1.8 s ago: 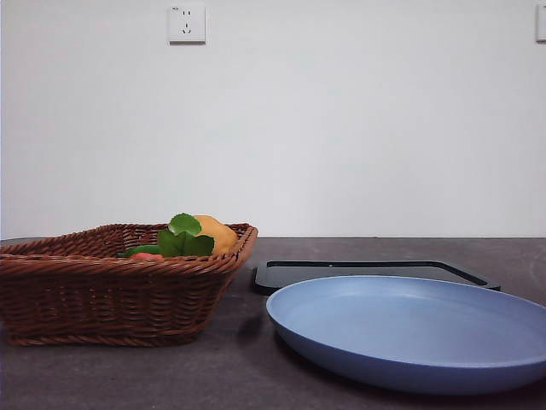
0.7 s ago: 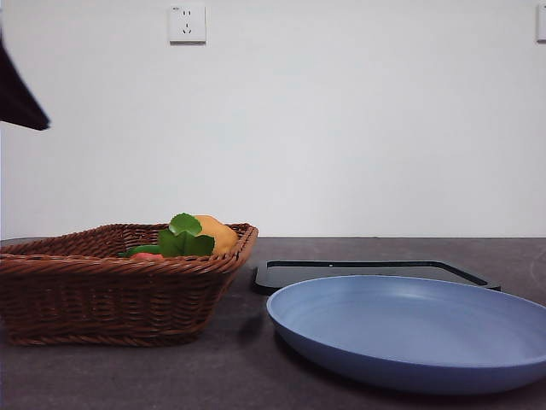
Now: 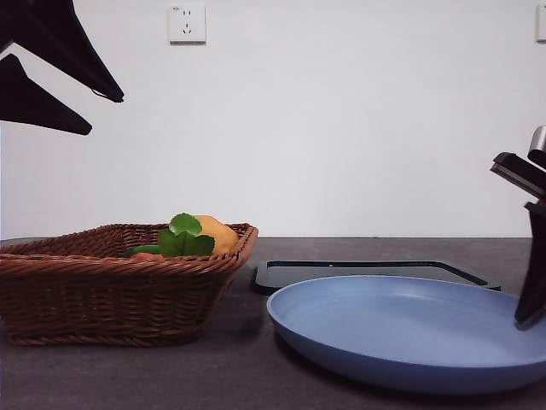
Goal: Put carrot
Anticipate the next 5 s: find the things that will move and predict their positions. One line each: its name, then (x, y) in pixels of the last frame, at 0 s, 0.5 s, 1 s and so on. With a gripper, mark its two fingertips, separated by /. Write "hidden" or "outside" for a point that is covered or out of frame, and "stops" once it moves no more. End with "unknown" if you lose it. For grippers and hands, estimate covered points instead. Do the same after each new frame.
carrot with green leaves: (160, 255) (160, 255) (152, 256) (142, 258) (263, 44) (376, 160) (400, 222) (394, 244) (360, 234) (358, 254) (358, 254)
blue plate: (418, 333) (424, 272) (426, 267) (427, 264) (423, 258) (423, 258) (432, 269) (411, 258) (371, 245) (369, 266) (369, 266)
left gripper: (90, 131)/(122, 99) (96, 154)/(147, 113) (113, 225)/(154, 196) (116, 275)/(154, 258) (300, 68)/(316, 38) (394, 156)/(420, 155) (380, 192)/(416, 189) (363, 171)/(406, 160) (354, 105)/(396, 84) (380, 92)/(421, 71) (318, 65)/(336, 56)
right gripper: (518, 322)/(544, 340) (538, 277)/(544, 289) (539, 271)/(544, 283) (541, 266)/(544, 278) (536, 261)/(544, 273) (536, 262)/(544, 273) (542, 269)/(544, 280) (506, 254)/(510, 261) (440, 239)/(454, 243) (428, 247)/(462, 260) outside

